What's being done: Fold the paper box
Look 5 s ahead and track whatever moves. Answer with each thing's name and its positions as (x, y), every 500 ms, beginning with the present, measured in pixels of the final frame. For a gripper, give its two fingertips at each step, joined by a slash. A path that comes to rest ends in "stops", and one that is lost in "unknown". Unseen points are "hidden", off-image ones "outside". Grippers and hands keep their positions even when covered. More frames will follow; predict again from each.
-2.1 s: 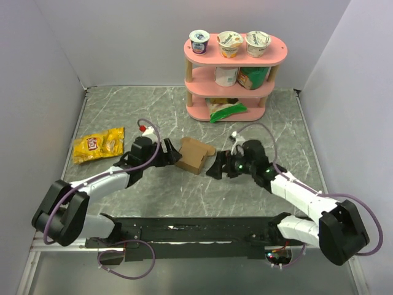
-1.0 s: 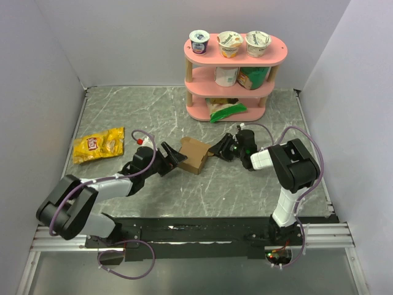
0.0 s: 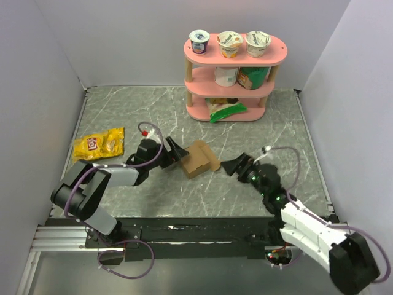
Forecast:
robot's left gripper: (176, 159)/(188, 153) (179, 162)/(189, 158) (183, 157)/(192, 155) (185, 154)/(191, 153) (185, 153)/(190, 152) (185, 148)/(191, 148) (189, 143)/(193, 144) (187, 142)/(191, 144) (186, 140)/(190, 142) (186, 139)/(190, 140) (186, 138)/(190, 138)
robot's right gripper: (221, 163)/(233, 169) (215, 151)/(227, 150) (212, 153)/(223, 153) (211, 150)/(221, 151) (210, 146)/(218, 147) (219, 131)/(226, 133) (217, 137)/(226, 139) (216, 144)/(221, 145) (215, 155)/(218, 155) (213, 155)/(214, 154) (214, 156)/(214, 156)

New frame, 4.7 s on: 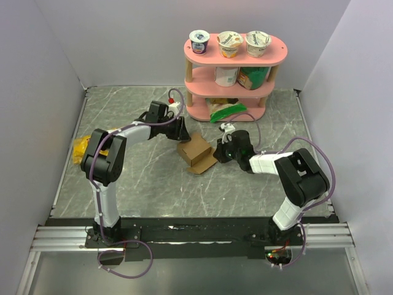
robot's left gripper: (186, 138)/(190, 139) (185, 137)/(190, 137) (186, 137)/(190, 137) (188, 138)/(193, 140) (192, 139)/(196, 142) (192, 141)/(197, 143) (190, 144)/(195, 146) stops
robot's right gripper: (213, 155)/(214, 154) (213, 156)/(213, 156) (213, 157)/(213, 157) (213, 158)/(213, 158) (214, 158)/(214, 158) (208, 157)/(219, 152) (210, 167)/(224, 158) (197, 184)/(205, 172) (193, 178)/(198, 171) (190, 178)/(199, 166) (193, 188)/(201, 176)

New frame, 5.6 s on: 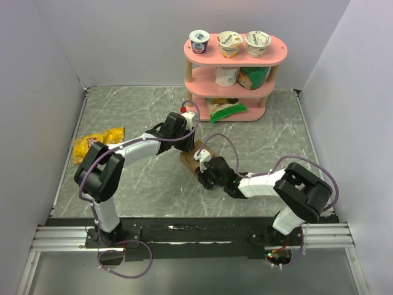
brown cardboard box: (197, 158) (196, 159) (197, 159) (198, 159) (199, 159) (201, 162) (204, 165) (206, 166) (209, 167) stops
robot's left gripper: (189, 146)/(194, 147) (189, 146)/(194, 147) (190, 146)/(194, 148) (190, 146)/(195, 148) (193, 148)/(197, 149) (195, 147)/(199, 148) (194, 152)/(198, 154) (195, 154)/(199, 155) (183, 145)/(200, 149) (185, 161)/(200, 164) (194, 157)/(206, 160)
robot's right gripper: (199, 179)/(201, 177) (200, 178)/(201, 177) (202, 178)/(202, 178) (202, 177)/(202, 177) (203, 179)/(203, 179) (202, 178)/(202, 178) (198, 184)/(211, 171) (215, 166)/(229, 159) (226, 161)/(238, 161) (226, 162)/(236, 162) (222, 164)/(229, 164)

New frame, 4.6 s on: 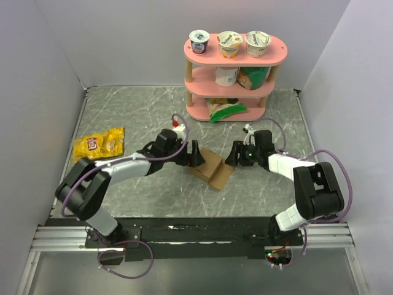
brown cardboard box: (211, 168) (210, 169) (205, 169) (199, 159) (195, 160) (195, 171) (196, 176) (196, 173) (195, 169) (193, 167) (190, 169)
robot's left gripper: (190, 158)/(204, 161) (194, 158)/(206, 161) (185, 155)/(198, 157) (169, 136)/(179, 139) (167, 141)/(171, 159) (166, 144)/(170, 166) (185, 165)/(177, 186) (184, 163)/(178, 184) (189, 160)/(187, 180) (192, 165)/(190, 176) (186, 166)/(182, 177)
robot's right gripper: (225, 162)/(235, 162) (223, 165)/(228, 164) (220, 166)/(220, 166) (217, 150)/(217, 150) (217, 146)/(217, 146) (218, 156)/(218, 156) (218, 158)/(218, 158) (218, 156)/(218, 156) (218, 154)/(218, 154) (215, 155)/(216, 145) (227, 137)/(233, 126)

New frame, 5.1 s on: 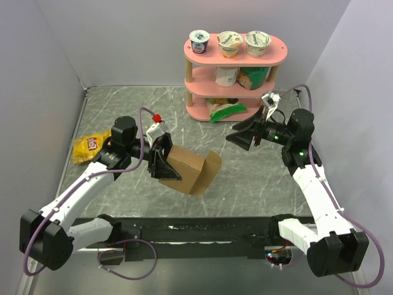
robot's right gripper: (226, 136)/(232, 126) (211, 150)/(214, 141) (209, 161)/(212, 147) (208, 155)/(214, 142) (211, 158)/(213, 146) (210, 165)/(211, 153) (206, 167)/(206, 159) (206, 166)/(205, 158) (207, 160)/(208, 155) (214, 158)/(216, 153) (213, 157)/(215, 152)

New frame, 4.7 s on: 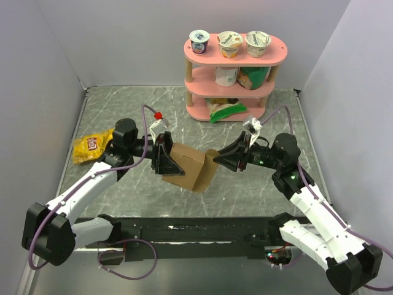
brown cardboard box: (190, 168) (189, 170) (188, 172) (187, 174) stops
robot's left gripper: (187, 164)/(184, 172) (187, 165)/(184, 173) (186, 168)/(184, 171) (184, 172)/(182, 171) (184, 173)/(183, 173) (184, 173)/(183, 174) (185, 174)/(182, 173) (185, 174)/(182, 171) (185, 173)/(183, 168) stops
robot's right gripper: (213, 158)/(215, 153) (214, 154)/(214, 154) (213, 160)/(213, 160) (210, 164)/(210, 164) (202, 166)/(204, 162) (203, 162)/(203, 162) (207, 165)/(207, 165) stops

